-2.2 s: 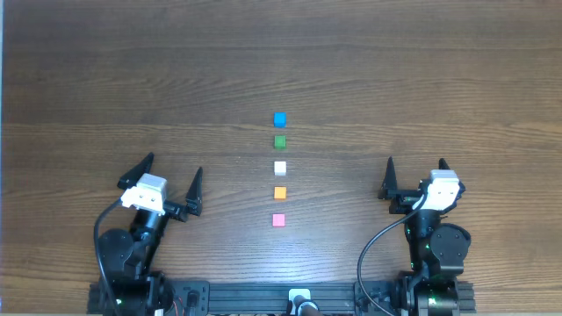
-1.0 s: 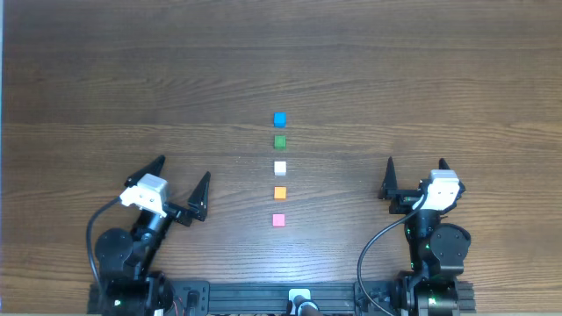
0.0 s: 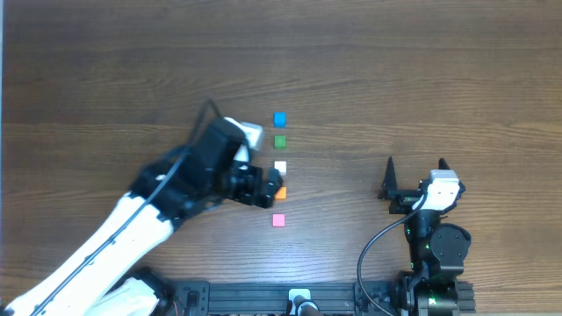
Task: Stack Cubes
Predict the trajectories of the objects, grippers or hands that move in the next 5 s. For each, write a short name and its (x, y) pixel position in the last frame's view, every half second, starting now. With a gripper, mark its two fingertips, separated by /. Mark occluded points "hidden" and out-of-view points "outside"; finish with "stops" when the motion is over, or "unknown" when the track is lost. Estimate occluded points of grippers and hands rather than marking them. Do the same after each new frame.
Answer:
robot's left gripper: (242, 173)/(282, 184) (269, 205)/(307, 217) (256, 222)/(297, 220) (253, 219)/(293, 219) (258, 219)/(293, 221) (267, 219)/(289, 220) (274, 220)/(284, 220) (274, 217)/(282, 217) (276, 162)/(285, 162) stops

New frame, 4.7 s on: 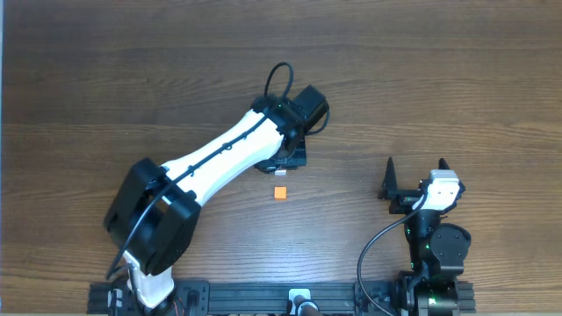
robot's left gripper: (276, 164)/(284, 164) (278, 163)/(286, 163) (277, 164)/(286, 163) (277, 165)/(285, 165) (277, 166)/(285, 165) (277, 166)/(285, 165) (277, 165)/(285, 165) (277, 165)/(285, 165) (276, 165)/(286, 165) (272, 165)/(290, 164) (270, 176)/(295, 177)

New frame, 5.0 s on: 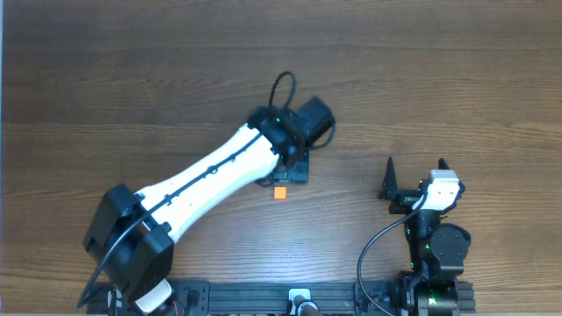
robot's left gripper: (270, 176)/(295, 177) (270, 201)/(292, 201) (270, 196)/(292, 196) (271, 197)/(289, 197) (277, 197)/(284, 197) (270, 201)/(278, 201) (277, 166)/(286, 166) stops

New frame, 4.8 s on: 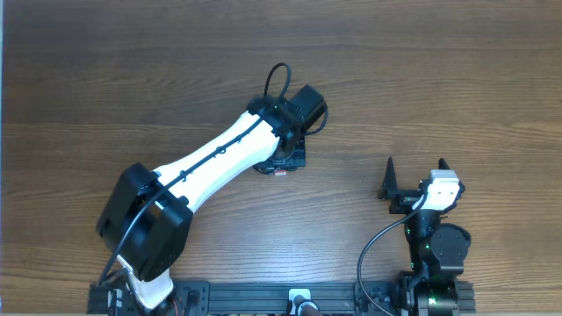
robot's left gripper: (277, 165)/(285, 164) (276, 165)/(285, 165) (276, 166)/(284, 165) (274, 166)/(287, 166) (265, 164)/(298, 164) (229, 135)/(273, 129) (157, 114)/(208, 100) (90, 108)/(153, 96) (72, 142)/(135, 136) (117, 163)/(170, 166) (128, 156)/(178, 160)

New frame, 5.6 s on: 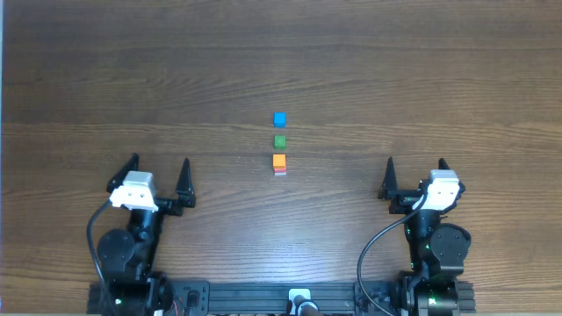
robot's right gripper: (391, 159)/(438, 159) (391, 159)/(438, 159) (384, 155)/(433, 146) (393, 146)/(456, 121) (333, 68)/(380, 47) (259, 98)/(299, 82) (259, 132)/(295, 118) (259, 139)/(297, 133) (260, 140)/(295, 137) (263, 139)/(292, 136) (267, 138)/(296, 135)

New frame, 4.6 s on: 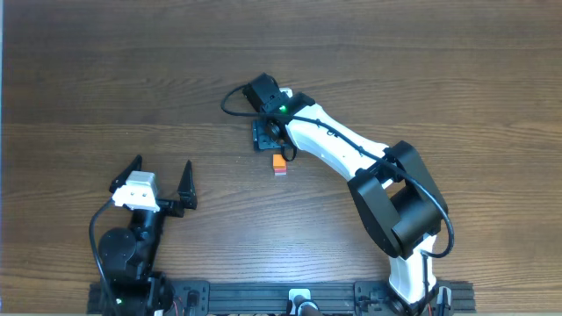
robot's right gripper: (263, 139)/(292, 136) (267, 139)/(296, 136) (271, 141)/(293, 139) (276, 141)/(288, 140) (278, 138)/(283, 138) (276, 128)/(281, 128) (282, 125)/(287, 124) (282, 150)/(287, 149) (277, 153)/(283, 153) stops

